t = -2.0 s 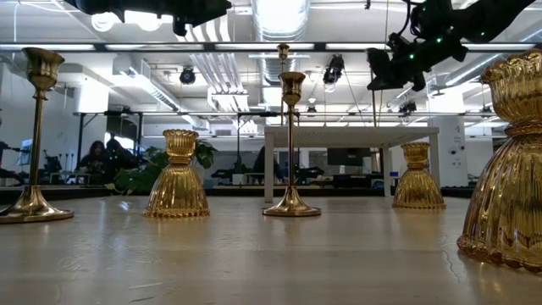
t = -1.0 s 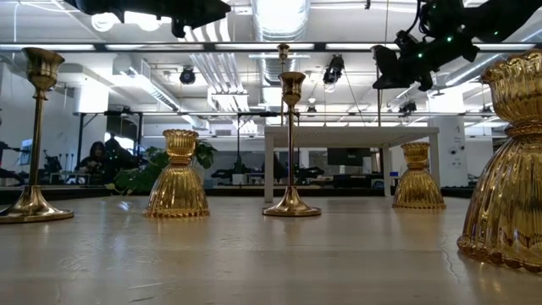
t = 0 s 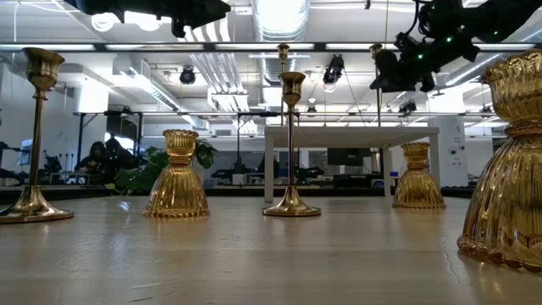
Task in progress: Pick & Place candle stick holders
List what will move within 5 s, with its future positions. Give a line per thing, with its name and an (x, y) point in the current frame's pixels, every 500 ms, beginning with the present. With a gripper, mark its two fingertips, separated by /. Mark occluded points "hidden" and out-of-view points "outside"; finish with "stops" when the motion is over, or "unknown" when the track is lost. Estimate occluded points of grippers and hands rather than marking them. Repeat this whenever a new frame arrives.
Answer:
robot's right gripper: (369, 88)/(379, 91) (400, 74)/(411, 79) (433, 9)/(436, 22) outside outside (360, 21)/(360, 21) (355, 99)/(355, 100) (329, 129)/(334, 136) (294, 129)/(300, 135) (276, 130)/(278, 131) (282, 130)/(282, 131)

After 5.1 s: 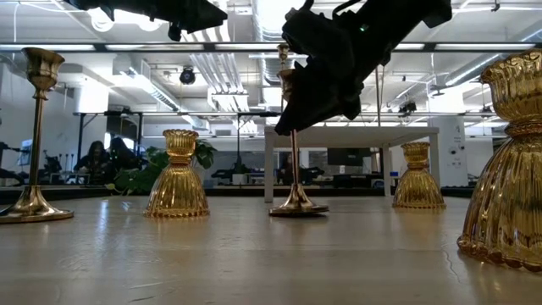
short brass candlestick: (295, 144) (318, 116) (356, 53) (371, 39) (371, 56) (357, 77) (346, 92) (345, 97) stops
robot's right gripper: (282, 131)/(283, 131) (306, 105)/(307, 106) (346, 43)/(346, 44) (367, 27)/(368, 28) (363, 49)/(364, 50) (346, 67)/(346, 68) (334, 90)/(335, 90) (337, 95)/(338, 95) (337, 95)/(338, 95) (339, 102)/(340, 102) (340, 102)/(341, 103)

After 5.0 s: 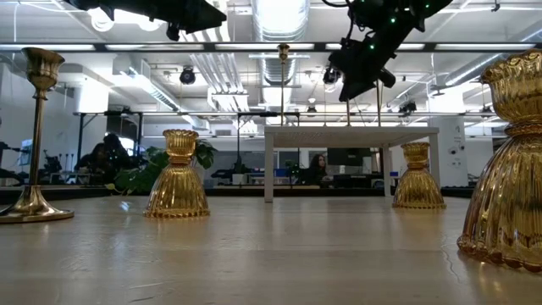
short brass candlestick: (36, 137) (36, 137) (36, 137) (36, 137) (36, 137) (36, 137) (36, 137) (38, 137) (48, 137) (60, 137) (74, 136)
robot's left gripper: (223, 23)/(228, 18) (223, 23)/(228, 18) (223, 23)/(227, 18) (203, 26)/(206, 21) (156, 39)/(158, 29) (99, 60)/(99, 48) (26, 94)/(17, 81) (9, 135)/outside (51, 141)/(37, 129) (64, 125)/(51, 113) (74, 121)/(73, 121)
robot's right gripper: (340, 102)/(341, 103) (338, 101)/(346, 102) (346, 90)/(357, 94) (375, 68)/(382, 76) (412, 60)/(418, 68) (424, 83)/(429, 88) (421, 88)/(424, 91) (419, 86)/(423, 90) (417, 84)/(419, 87) stops

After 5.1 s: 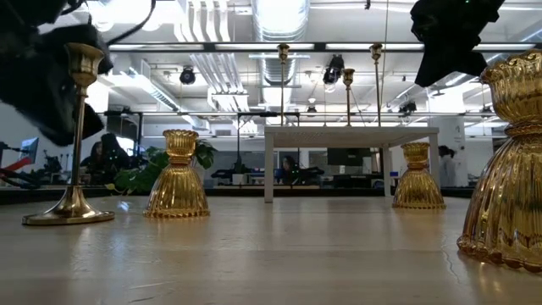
short brass candlestick: (77, 136) (77, 136) (77, 136) (77, 136) (75, 140) (116, 107) (189, 49) (227, 54) (266, 59) (297, 66) (307, 77)
ribbed amber glass candle holder: (178, 175) (178, 175) (178, 175) (178, 175) (178, 175) (188, 176) (205, 176) (208, 176) (211, 176) stops
robot's left gripper: (57, 133)/(55, 132) (62, 141)/(43, 119) (88, 137)/(61, 112) (97, 138)/(67, 114) (94, 126)/(92, 124) (129, 110)/(128, 108) (209, 42)/(209, 41) (233, 22)/(233, 20) (281, 52)/(281, 52) (310, 62)/(310, 62) (314, 78)/(315, 77)
robot's right gripper: (417, 84)/(419, 87) (417, 84)/(419, 87) (416, 84)/(419, 87) (413, 83)/(415, 85) (413, 83)/(415, 85) (413, 83)/(415, 86) (413, 83)/(415, 85) (416, 75)/(418, 77) (426, 67)/(429, 68) (433, 67)/(436, 68) (435, 68)/(438, 68)

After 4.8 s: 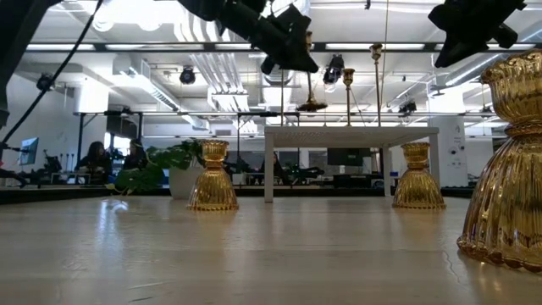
short brass candlestick: (309, 73) (304, 82) (308, 83) (311, 84) (311, 83) (313, 88) (314, 94) stops
robot's left gripper: (316, 70)/(317, 70) (311, 80)/(312, 80) (315, 79)/(316, 79) (318, 83)/(319, 83) (309, 78)/(310, 77) (319, 85)/(320, 85) (315, 90)/(317, 90) (318, 102)/(319, 101) (317, 104)/(320, 104) (315, 105)/(321, 104) (310, 102)/(323, 100)
robot's right gripper: (435, 67)/(438, 68) (435, 67)/(438, 68) (435, 67)/(438, 68) (435, 67)/(438, 68) (439, 65)/(442, 65) (454, 60)/(457, 59) (459, 58)/(462, 58) stops

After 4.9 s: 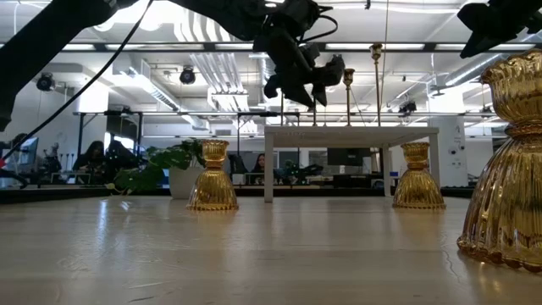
robot's left gripper: (312, 104)/(324, 103) (303, 95)/(316, 92) (293, 67)/(305, 63) (266, 37)/(275, 28) (209, 41)/(213, 31) (197, 72)/(200, 65) (184, 110)/(186, 106) (166, 103)/(152, 96) (163, 126)/(149, 121) (161, 134)/(148, 130) (161, 135)/(148, 130)
robot's right gripper: (459, 58)/(462, 58) (459, 58)/(462, 58) (454, 60)/(456, 60) (443, 31)/(443, 31) (442, 38)/(442, 38) (451, 61)/(451, 61) (434, 82)/(436, 83) (419, 110)/(436, 117) (418, 128)/(433, 134) (420, 141)/(436, 147) (413, 144)/(426, 148)

